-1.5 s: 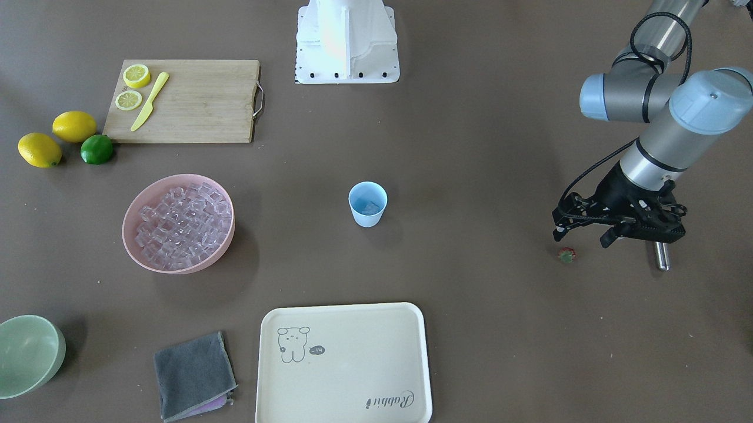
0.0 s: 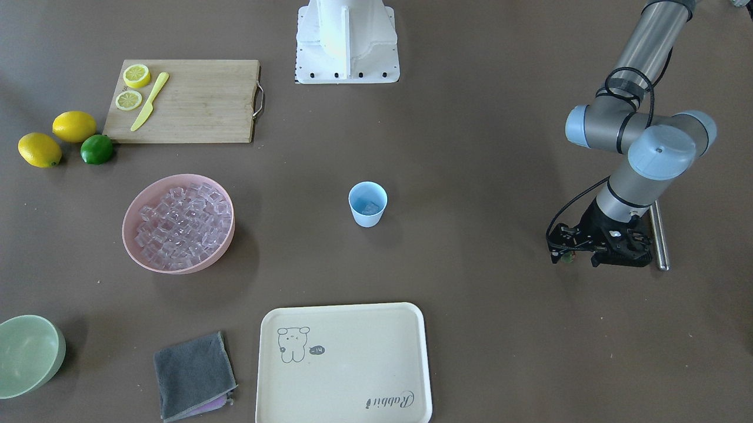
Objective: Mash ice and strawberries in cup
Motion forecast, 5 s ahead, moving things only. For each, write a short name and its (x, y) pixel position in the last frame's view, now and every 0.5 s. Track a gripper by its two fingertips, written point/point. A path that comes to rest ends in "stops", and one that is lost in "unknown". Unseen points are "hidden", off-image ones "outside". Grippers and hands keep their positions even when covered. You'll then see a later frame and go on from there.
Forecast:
red strawberry: (567, 255) (566, 255) (565, 255) (525, 238) (474, 216) (431, 200) (408, 198) (385, 196) (367, 197) (361, 202) (361, 202)
robot's left gripper: (589, 264)/(553, 260) (581, 260)/(549, 257) (567, 259)/(552, 258) (559, 257)/(544, 255) (503, 231)/(487, 228) (417, 200)/(402, 195) (366, 193)/(350, 190) (373, 204)/(358, 200) (372, 200)/(355, 197) (404, 204)/(361, 196) (529, 242)/(485, 243)

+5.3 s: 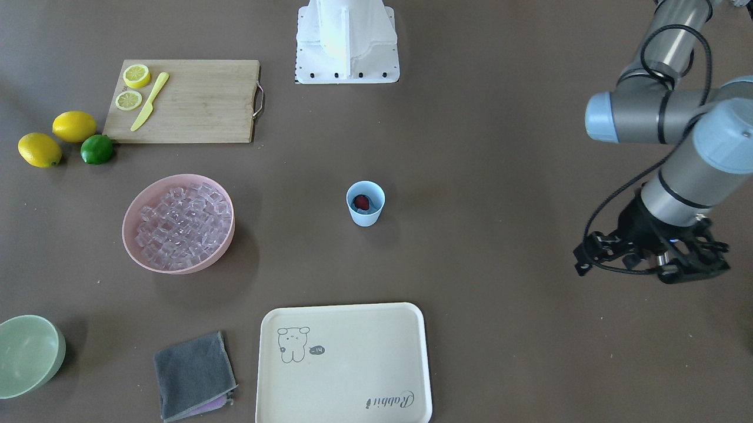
steel muddler with black tip: (657, 226) (657, 226) (657, 226) (657, 226) (657, 226) (654, 226) (652, 226) (647, 229) (573, 220) (483, 206) (413, 193)
robot's left gripper: (621, 266)/(577, 271) (708, 277)/(663, 282) (718, 265)/(674, 267) (694, 256)/(653, 254) (677, 251)/(641, 248) (661, 251)/(643, 249) (657, 251)/(645, 250) (657, 258)/(644, 256) (614, 260)/(599, 258) (504, 234)/(488, 232) (420, 199)/(403, 195)

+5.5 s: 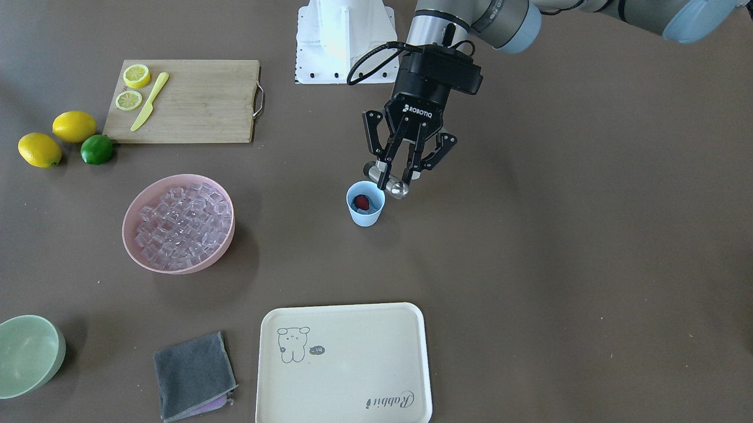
steel muddler with black tip: (386, 180) (381, 193) (376, 205) (373, 210) (371, 209) (370, 210) (370, 211) (374, 213) (379, 215) (495, 225) (615, 235)
robot's left gripper: (400, 195)/(383, 190) (395, 225)/(378, 221) (386, 226)/(370, 222) (381, 220)/(365, 216) (383, 219)/(366, 214) (386, 224)/(370, 220) (379, 222)/(363, 218) (373, 224)/(357, 220) (410, 241)/(393, 235) (534, 275)/(518, 272) (650, 276)/(636, 277)

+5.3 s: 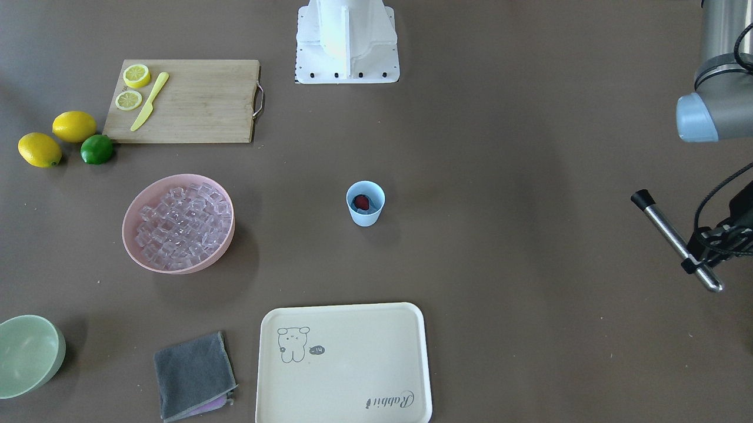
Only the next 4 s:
steel muddler with black tip: (676, 240) (692, 220) (681, 215) (666, 212) (658, 210) stops
robot's left gripper: (696, 270)/(683, 271) (708, 248)/(695, 248) (689, 234)/(677, 233) (680, 231)/(668, 230) (678, 234)/(653, 232) (737, 248)/(697, 247) outside outside outside

